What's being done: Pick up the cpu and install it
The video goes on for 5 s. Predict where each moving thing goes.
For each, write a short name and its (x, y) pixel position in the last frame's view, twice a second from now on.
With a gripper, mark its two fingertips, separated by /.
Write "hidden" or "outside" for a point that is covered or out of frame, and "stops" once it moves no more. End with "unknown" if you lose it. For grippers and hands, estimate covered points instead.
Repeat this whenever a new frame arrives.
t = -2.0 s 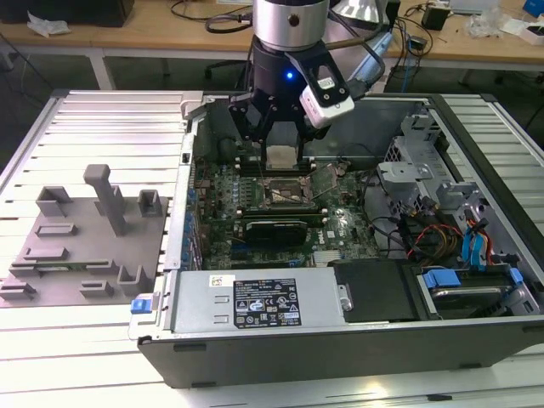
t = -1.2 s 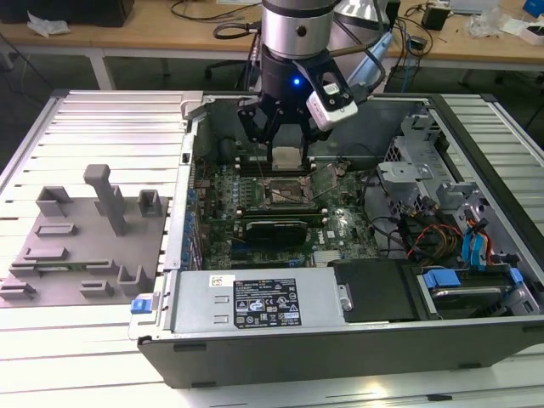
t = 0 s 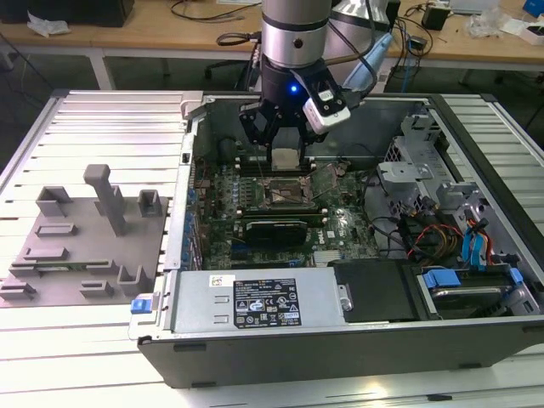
gripper: (298, 161)/(271, 162) (300, 167)/(273, 168) (300, 167)/(273, 168) (300, 168)/(273, 168) (300, 169)/(274, 168) (301, 170)/(274, 167) (301, 172)/(275, 166) (301, 173)/(275, 166) (300, 176)/(277, 166) stops

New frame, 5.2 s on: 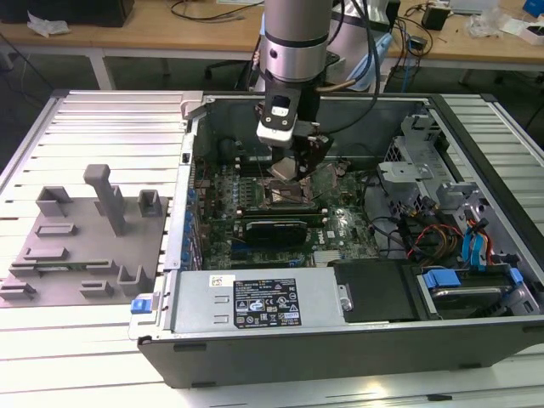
silver square CPU: (285, 170) (285, 170) (284, 171) (284, 171) (284, 171) (284, 171) (284, 173) (285, 176) (286, 178) (287, 181) (287, 183)
gripper: (298, 179)/(279, 165) (297, 180)/(280, 165) (296, 181)/(281, 165) (294, 183)/(282, 165) (292, 184)/(284, 166) (290, 184)/(285, 166) (290, 185)/(285, 167) (290, 189)/(287, 171) (292, 191)/(289, 173) stops

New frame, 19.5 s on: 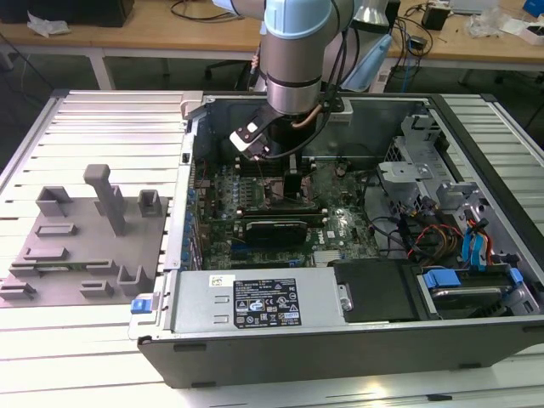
gripper: (289, 199)/(288, 180) (289, 200)/(288, 181) (289, 201)/(288, 182) (289, 201)/(288, 182) (289, 200)/(288, 181) (289, 199)/(288, 180) (289, 197)/(288, 183) (289, 192)/(288, 188) stops

